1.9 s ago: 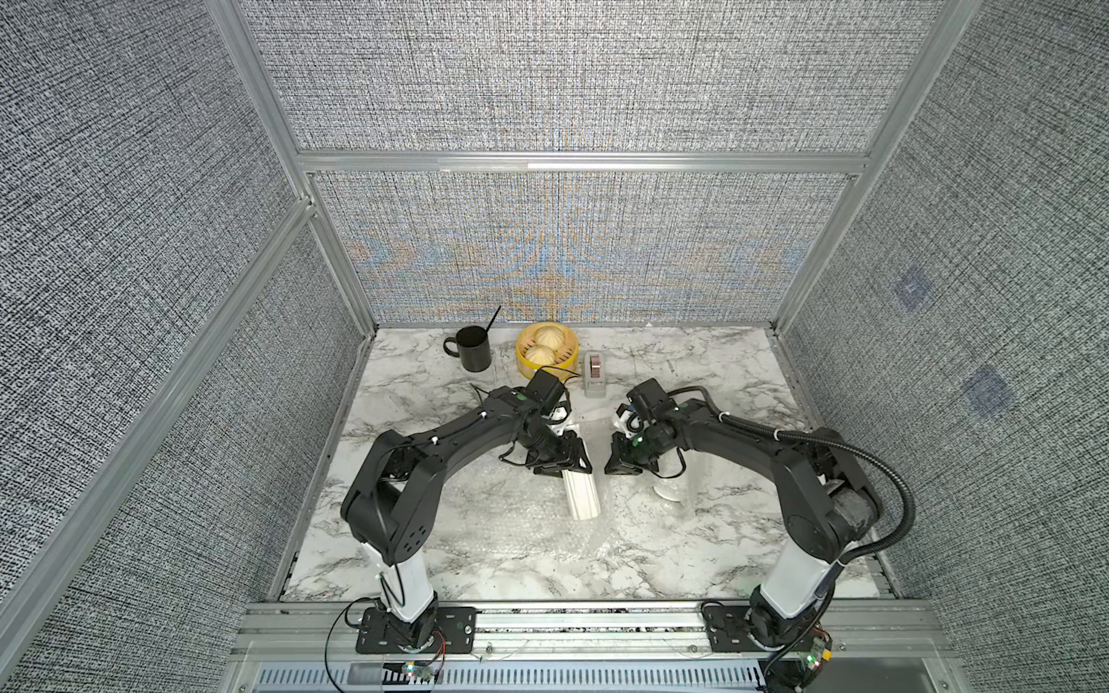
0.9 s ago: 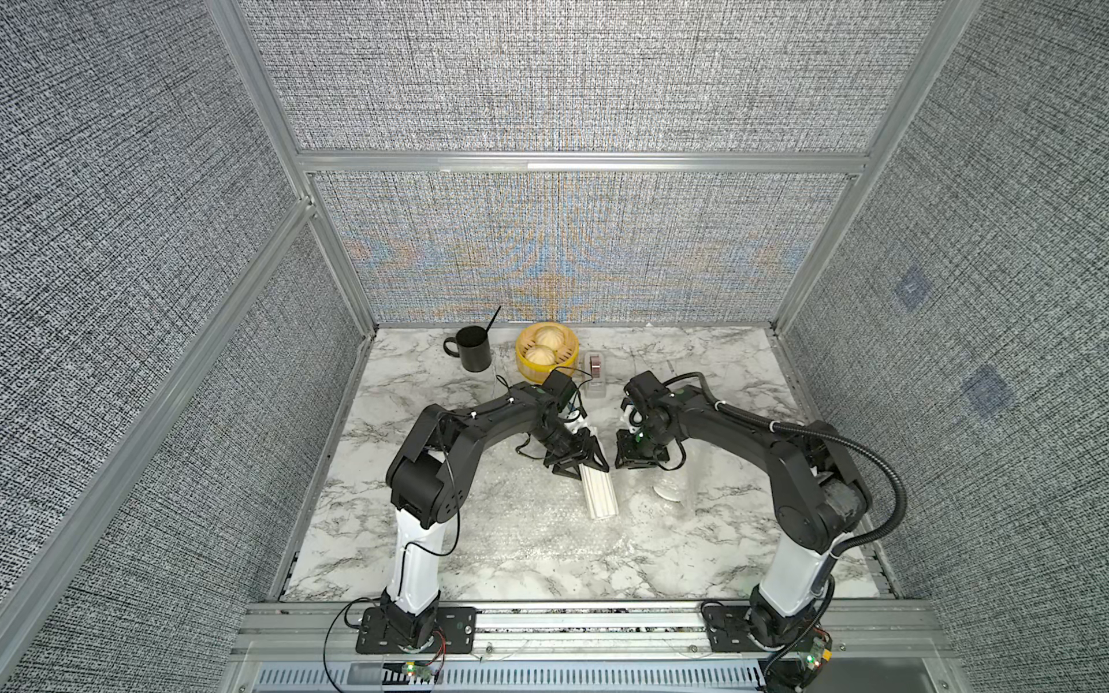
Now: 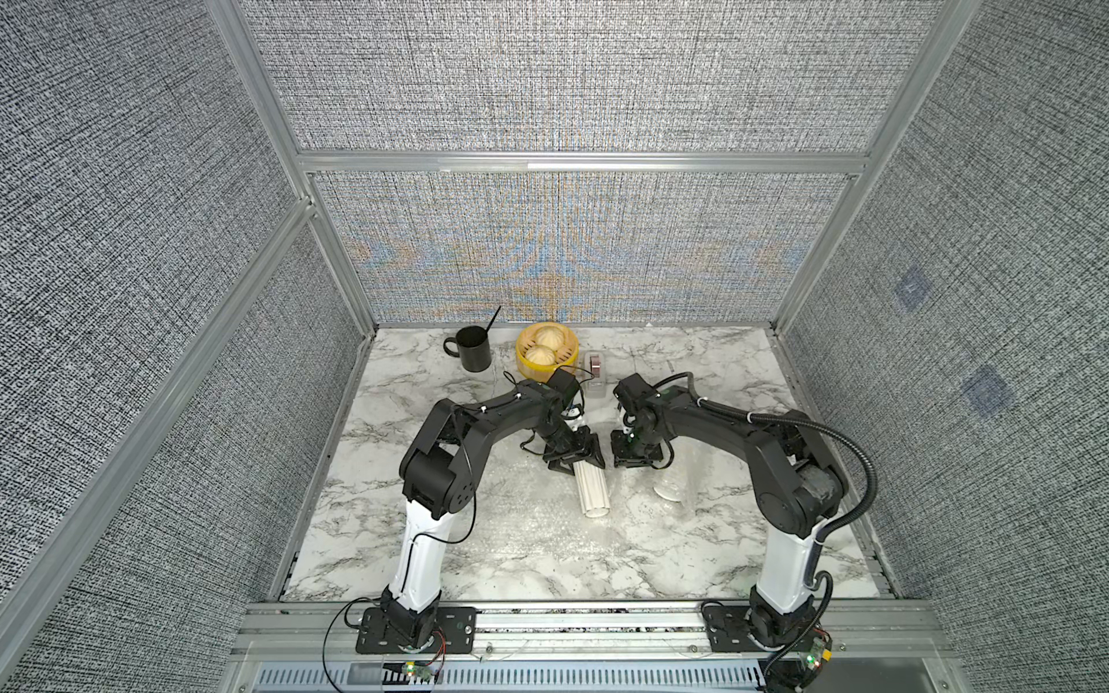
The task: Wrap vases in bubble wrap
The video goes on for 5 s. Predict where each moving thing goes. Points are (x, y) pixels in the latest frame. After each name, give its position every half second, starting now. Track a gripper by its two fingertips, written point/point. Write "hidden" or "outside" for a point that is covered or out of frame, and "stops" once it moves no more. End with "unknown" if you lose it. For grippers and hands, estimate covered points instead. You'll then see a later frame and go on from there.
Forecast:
white ribbed vase: (587, 473) (586, 471) (586, 470) (590, 466) (592, 472) (592, 473) (587, 473) (578, 473) (570, 474) (564, 475) (575, 474)
robot's left gripper: (577, 472)/(603, 466) (571, 465)/(599, 462) (576, 463)/(600, 460) (579, 457)/(603, 453) (583, 467)/(605, 462) (580, 465)/(607, 461) (569, 469)/(592, 463) (555, 477)/(572, 471) (540, 491)/(555, 484) (528, 489)/(542, 480) (540, 485)/(552, 479)
robot's right gripper: (615, 465)/(626, 465) (616, 464)/(618, 464) (617, 464)/(617, 464) (614, 457)/(614, 457) (612, 457)/(617, 457) (609, 468)/(616, 470) (605, 461)/(606, 461) (586, 455)/(587, 455) (560, 455)/(561, 456) (547, 459)/(548, 459) (544, 459)/(553, 460)

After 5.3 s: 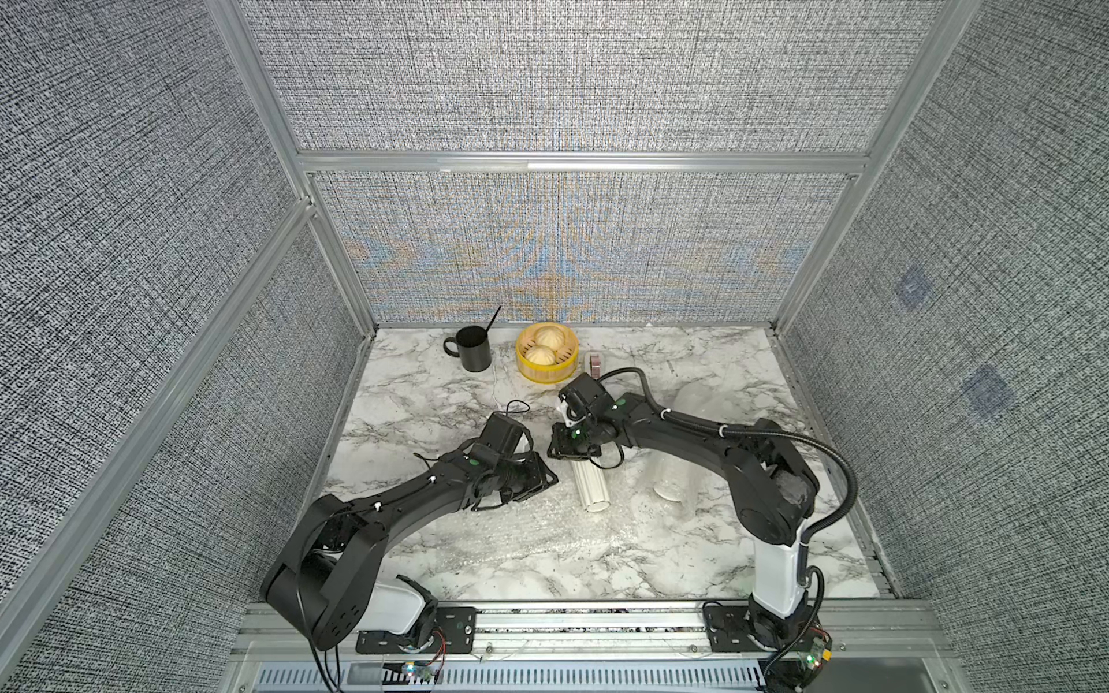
white ribbed vase: (586, 471) (589, 470) (593, 469) (594, 468) (589, 471) (589, 471) (589, 471) (586, 473) (578, 475) (567, 478) (560, 479)
robot's left gripper: (546, 486)/(557, 480) (549, 479)/(560, 474) (551, 475)/(563, 469) (556, 467)/(570, 460) (569, 470)/(588, 459) (569, 473)/(588, 463) (565, 474)/(584, 464) (560, 476)/(579, 466) (545, 487)/(564, 476) (532, 495)/(550, 484) (523, 506)/(539, 495)
robot's right gripper: (548, 454)/(557, 454) (606, 446)/(620, 446) (611, 452)/(625, 451) (601, 455)/(615, 454) (591, 457)/(599, 457) (604, 443)/(614, 443) (602, 451)/(611, 451) (600, 447)/(600, 447) (581, 444)/(581, 444) (555, 456)/(556, 456) (542, 461)/(543, 461)

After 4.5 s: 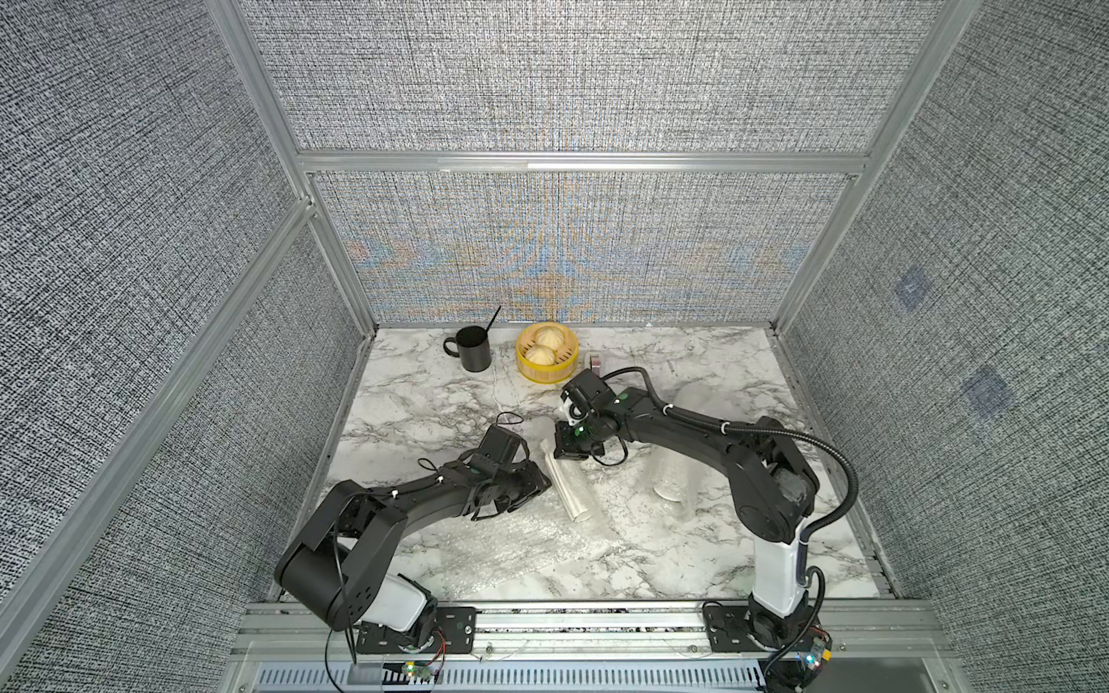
robot's left gripper: (532, 495)/(550, 484) (523, 506)/(539, 495) (546, 493)/(558, 487) (557, 491)/(557, 490) (551, 502)/(552, 502) (552, 501)/(553, 500) (531, 498)/(543, 489) (520, 482)/(534, 471) (531, 473)/(547, 460) (536, 474)/(546, 465) (530, 478)/(541, 470)
robot's right gripper: (555, 456)/(556, 456) (542, 461)/(543, 461) (541, 461)/(541, 461) (543, 460)/(544, 460) (558, 474)/(579, 473) (558, 491)/(576, 488) (551, 491)/(569, 486) (550, 492)/(567, 486) (549, 491)/(568, 485) (555, 496)/(582, 487) (558, 520)/(585, 509)

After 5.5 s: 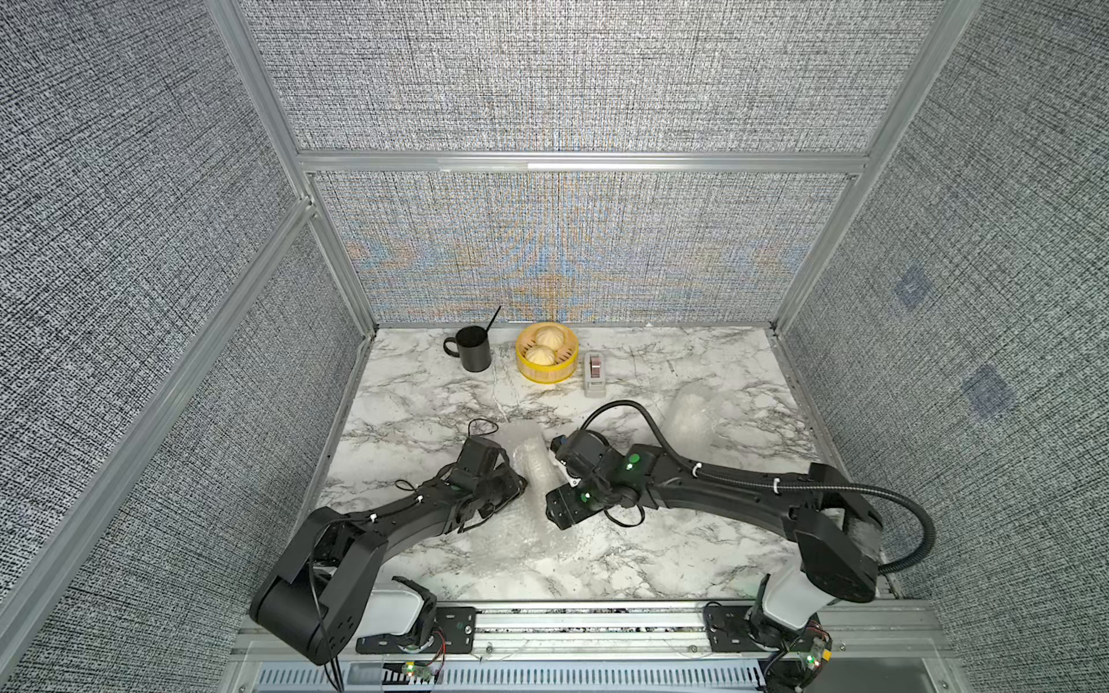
white ribbed vase: (537, 480) (538, 480) (535, 482) (535, 482) (534, 482) (528, 482) (518, 483) (517, 483) (513, 483) (501, 485) (496, 485)
clear bubble wrap sheet: (525, 495) (526, 495) (525, 495) (525, 495) (524, 495) (521, 495) (517, 495) (516, 495) (511, 495) (503, 497) (497, 497)
robot's left gripper: (516, 493)/(526, 484) (516, 496)/(526, 488) (511, 492)/(523, 482) (518, 483)/(535, 469) (510, 489)/(525, 476) (501, 489)/(515, 476) (488, 497)/(503, 483) (507, 490)/(522, 477) (495, 496)/(508, 484) (473, 513)/(488, 499) (467, 512)/(483, 499)
robot's right gripper: (549, 515)/(579, 499) (546, 491)/(575, 481) (534, 496)/(558, 488) (534, 498)/(558, 489) (535, 497)/(564, 487) (534, 499)/(558, 492) (521, 505)/(541, 498) (521, 505)/(542, 497) (522, 500)/(549, 489) (512, 498)/(536, 490) (507, 498)/(527, 492)

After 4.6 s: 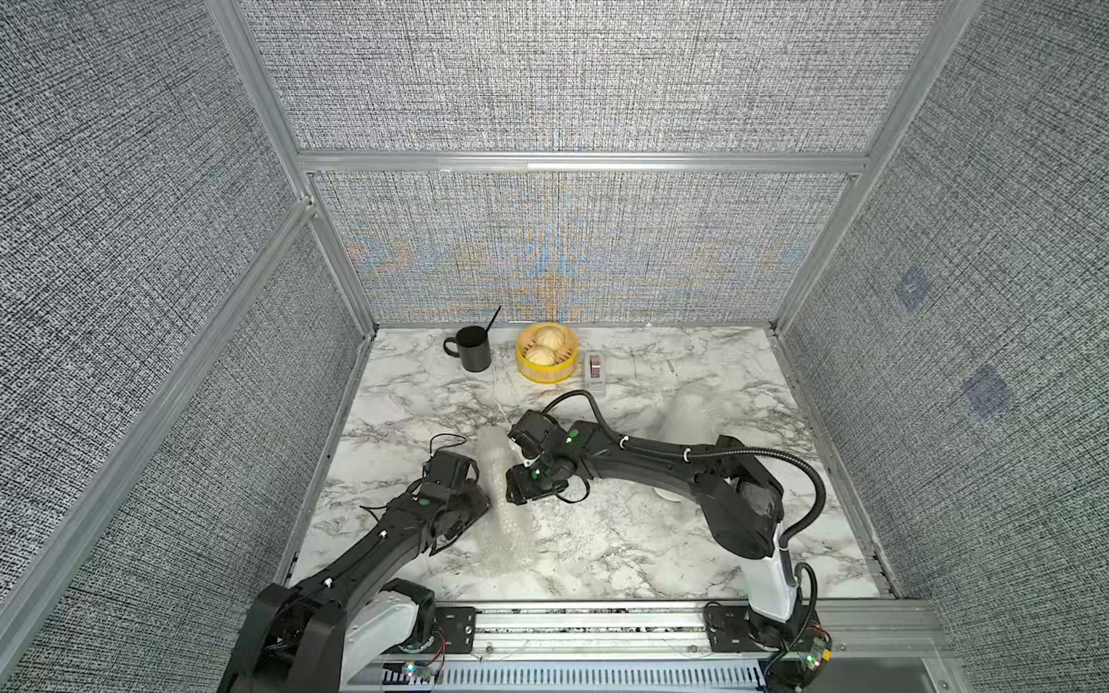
white ribbed vase: (499, 485) (496, 485) (497, 485) (503, 485) (519, 485) stops
clear bubble wrap sheet: (501, 497) (497, 497) (499, 497) (505, 496) (518, 494) stops
robot's left gripper: (473, 512)/(488, 499) (466, 518)/(481, 506) (481, 517)/(486, 512) (488, 499)/(489, 498) (513, 487)/(516, 485) (523, 486)/(529, 483) stops
robot's right gripper: (509, 498)/(532, 491) (506, 498)/(527, 492) (505, 499)/(524, 493) (510, 498)/(529, 493) (529, 496)/(549, 491) (536, 499)/(556, 494) (530, 470)/(552, 467) (503, 450)/(528, 445) (513, 447)/(534, 441) (521, 445)/(532, 442) (518, 432)/(540, 427)

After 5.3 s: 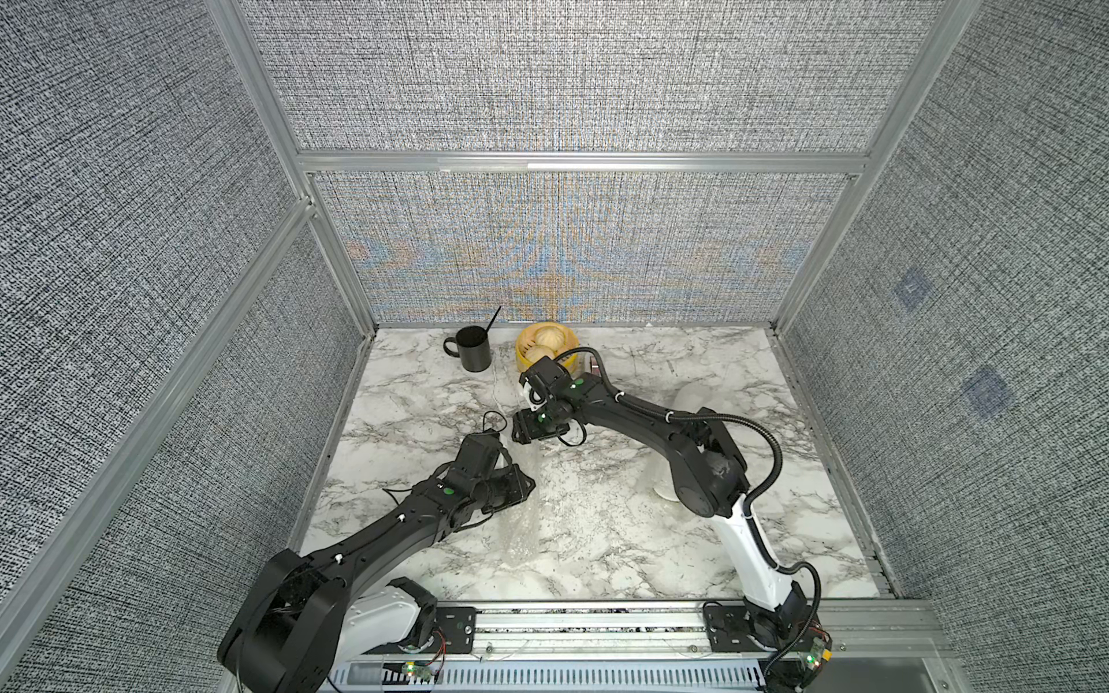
white ribbed vase: (523, 485) (520, 485) (517, 485) (516, 485) (521, 485) (540, 485) (554, 485) stops
clear bubble wrap sheet: (522, 494) (518, 494) (515, 494) (515, 494) (519, 494) (538, 494) (553, 494) stops
robot's left gripper: (525, 489)/(533, 486) (524, 491)/(532, 488) (507, 494)/(522, 487) (488, 502)/(511, 489) (499, 515)/(523, 503) (521, 511)/(540, 503) (531, 504)/(555, 498) (517, 529)/(546, 521) (509, 523)/(540, 516) (520, 488)/(553, 484) (524, 500)/(556, 497)
robot's right gripper: (514, 437)/(537, 432) (524, 437)/(534, 435) (528, 438)/(529, 438) (530, 439)/(531, 438) (531, 438)/(531, 438) (546, 437)/(547, 437) (571, 437)/(572, 437) stops

